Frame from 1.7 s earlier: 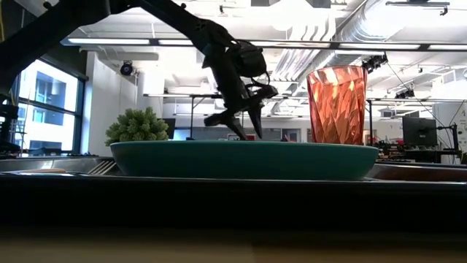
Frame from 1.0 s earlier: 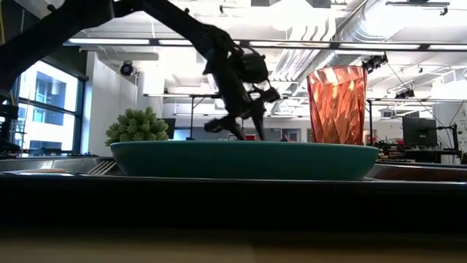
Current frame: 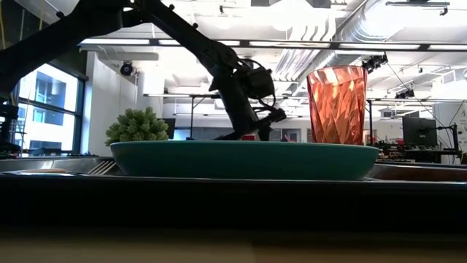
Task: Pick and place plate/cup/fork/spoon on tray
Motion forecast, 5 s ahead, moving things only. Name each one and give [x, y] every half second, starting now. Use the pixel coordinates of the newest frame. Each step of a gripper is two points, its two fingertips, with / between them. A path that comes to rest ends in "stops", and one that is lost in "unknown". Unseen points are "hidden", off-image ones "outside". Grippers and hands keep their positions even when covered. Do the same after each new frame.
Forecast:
robot's left gripper: [258, 166]/[270, 161] [254, 177]/[267, 172] [252, 177]/[261, 174] [256, 172]/[269, 167] [255, 172]/[269, 168] [250, 174]/[263, 171] [255, 180]/[266, 178] [254, 181]/[261, 179] [257, 180]/[261, 179] [258, 178]/[261, 177] [262, 174]/[263, 174]

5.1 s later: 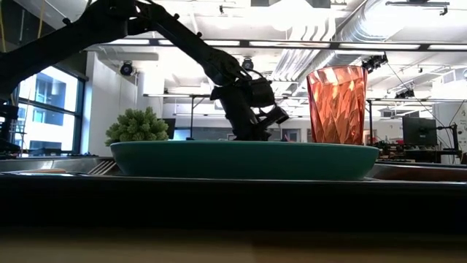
robot's left gripper: [263, 173]/[264, 173] [265, 167]/[265, 167] [263, 166]/[263, 166] [263, 161]/[263, 161] [270, 149]/[270, 149] [263, 121]/[263, 121] [258, 106]/[258, 106] [246, 79]/[246, 79] [223, 45]/[223, 45] [203, 62]/[203, 62] [184, 62]/[184, 62]
robot's right gripper: outside outside outside outside outside outside outside [300, 25]/[304, 28] [289, 62]/[293, 65] [276, 85]/[280, 87] [267, 110]/[271, 112]

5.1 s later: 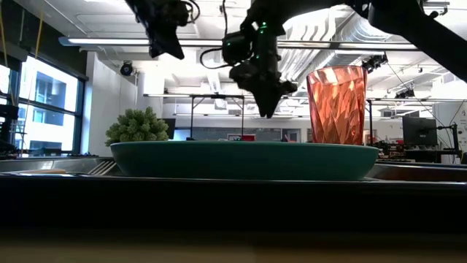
robot's right gripper: [264, 116]/[269, 118] [252, 121]/[258, 122] [265, 125]/[271, 125] [281, 139]/[286, 139] [282, 162]/[289, 162] [280, 164]/[286, 164] [279, 171]/[285, 172] [264, 169]/[270, 170] [256, 159]/[262, 160] [280, 149]/[286, 149] [287, 165]/[293, 164]

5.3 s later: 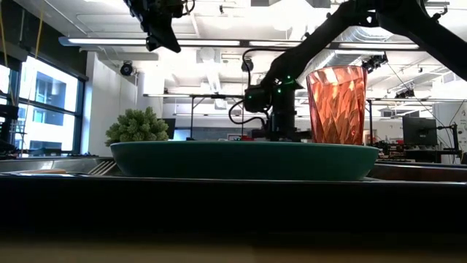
robot's left gripper: [179, 52]/[179, 52] [179, 52]/[179, 52] [179, 52]/[179, 52] [179, 52]/[179, 52] [178, 54]/[179, 53] [180, 57]/[184, 51] [200, 57]/[205, 50] [210, 104]/[218, 99] [218, 135]/[227, 131] [216, 143]/[225, 140] [212, 165]/[222, 163]
robot's right gripper: [278, 170]/[284, 170] [256, 167]/[262, 169] [246, 164]/[252, 166] [239, 162]/[245, 164] [236, 122]/[241, 124] [234, 61]/[238, 65] [250, 30]/[254, 33] [258, 24]/[261, 27] [261, 28]/[265, 31] stops

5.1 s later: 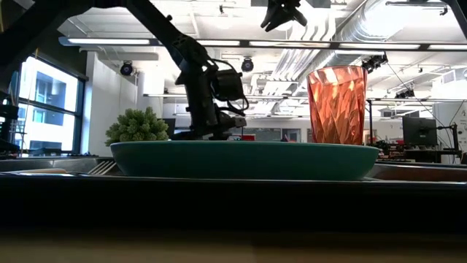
wooden-handled spoon: hidden hidden hidden hidden hidden [197, 135] [178, 132] [156, 120] [121, 119] [104, 132] [93, 147]
robot's left gripper: [211, 167]/[221, 166] [202, 177]/[212, 178] [205, 175]/[209, 176] [208, 168]/[211, 168] [207, 148]/[209, 148] [196, 135]/[199, 135] [173, 134]/[177, 134] [163, 121]/[168, 121] [113, 119]/[119, 119] [109, 135]/[117, 135] [91, 158]/[101, 157]
robot's right gripper: [262, 28]/[265, 31] [261, 28]/[265, 31] [261, 27]/[264, 31] [261, 27]/[264, 31] [261, 27]/[264, 31] [261, 27]/[264, 31] [263, 30]/[266, 33] [266, 32]/[269, 35] [266, 31]/[269, 35] [267, 32]/[271, 36] [273, 36]/[276, 39]

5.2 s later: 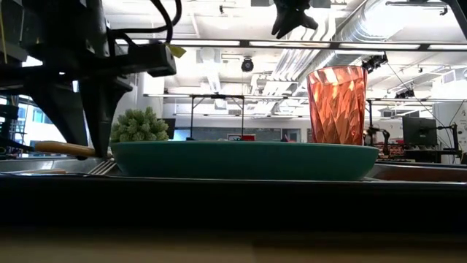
robot's left gripper: [89, 158]/[99, 156] [74, 157]/[85, 155] [67, 190]/[78, 188] [65, 188]/[76, 187] [65, 187]/[82, 185] [58, 188]/[84, 185] [49, 185]/[76, 182] [64, 139]/[88, 134] [155, 6]/outside outside outside
robot's right gripper: [273, 36]/[276, 39] [273, 36]/[276, 39] [273, 36]/[276, 39] [272, 36]/[276, 39] [271, 34]/[275, 38] [271, 34]/[274, 37] [271, 34]/[274, 37] [271, 34]/[274, 37] [270, 26]/[273, 30] outside outside

